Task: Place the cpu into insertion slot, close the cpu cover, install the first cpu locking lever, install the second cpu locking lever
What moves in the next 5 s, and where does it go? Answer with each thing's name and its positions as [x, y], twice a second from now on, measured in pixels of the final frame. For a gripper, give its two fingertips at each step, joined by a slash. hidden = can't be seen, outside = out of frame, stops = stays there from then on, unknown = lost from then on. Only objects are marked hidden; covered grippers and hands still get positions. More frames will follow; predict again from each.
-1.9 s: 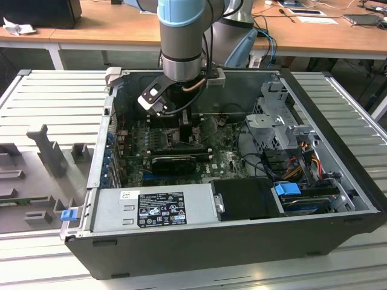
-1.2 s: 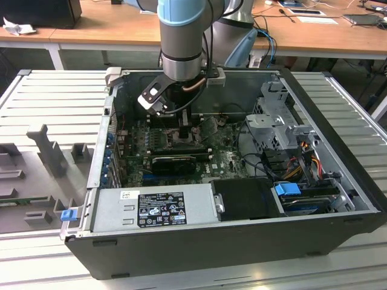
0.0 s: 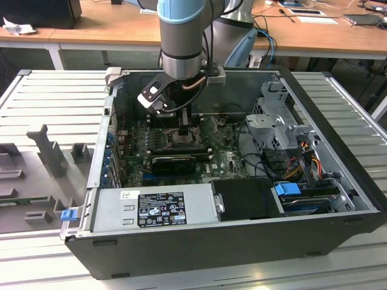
gripper: [183, 135]/[183, 135] [183, 134]/[183, 134] [184, 134]/[184, 133] [186, 134]/[186, 134] [186, 133]/[186, 133] [187, 132]/[187, 132] [187, 130]/[187, 130] [187, 128]/[187, 128] [191, 128]/[191, 128] [195, 128]/[195, 128] [200, 128]/[200, 128]

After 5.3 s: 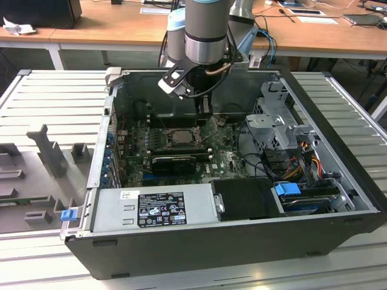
gripper: [201, 125]/[201, 125] [201, 121]/[201, 121] [208, 119]/[208, 119] [212, 119]/[212, 118] [216, 118]/[216, 118] [218, 118]/[218, 118] [218, 119]/[218, 118] [218, 119]/[218, 119] [218, 119]/[218, 119] [219, 120]/[219, 120] [222, 121]/[222, 121]

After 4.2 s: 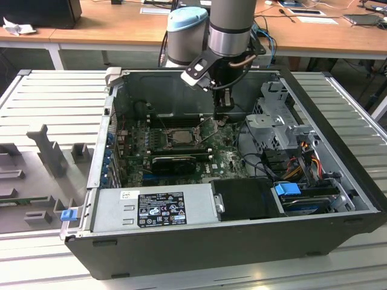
metal CPU socket cover: [207, 129] [207, 129] [207, 129] [207, 129] [207, 129] [206, 128] [205, 128] [204, 127] [202, 127] [200, 127] [196, 127]
gripper: [218, 120]/[218, 119] [220, 120]/[220, 120] [223, 122]/[223, 121] [224, 124]/[224, 124] [221, 125]/[221, 125] [219, 125]/[219, 124] [217, 125]/[217, 124] [216, 125]/[216, 124] [214, 125]/[214, 125] [210, 125]/[210, 125] [205, 126]/[205, 126]

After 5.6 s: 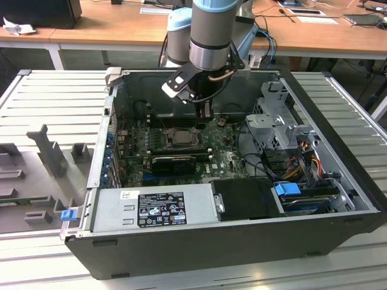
metal CPU socket cover: [191, 127] [188, 129] [185, 131] [184, 133] [183, 136] stops
gripper: [200, 129]/[200, 128] [196, 131]/[196, 131] [192, 132]/[192, 131] [188, 132]/[188, 132] [185, 132]/[185, 132] [184, 132]/[184, 132] [183, 132]/[183, 131] [183, 130]/[183, 130] [183, 128]/[183, 128] [184, 125]/[184, 125] [184, 122]/[184, 122]

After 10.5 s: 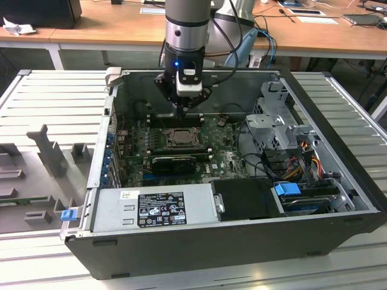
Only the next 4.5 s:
gripper: [181, 118]/[181, 118] [181, 118]/[180, 118] [180, 118]/[180, 118] [180, 118]/[180, 118] [180, 118]/[180, 118] [180, 118]/[180, 118] [180, 118]/[180, 118] [180, 118]/[180, 118] [175, 118]/[174, 118] [169, 118]/[169, 119]

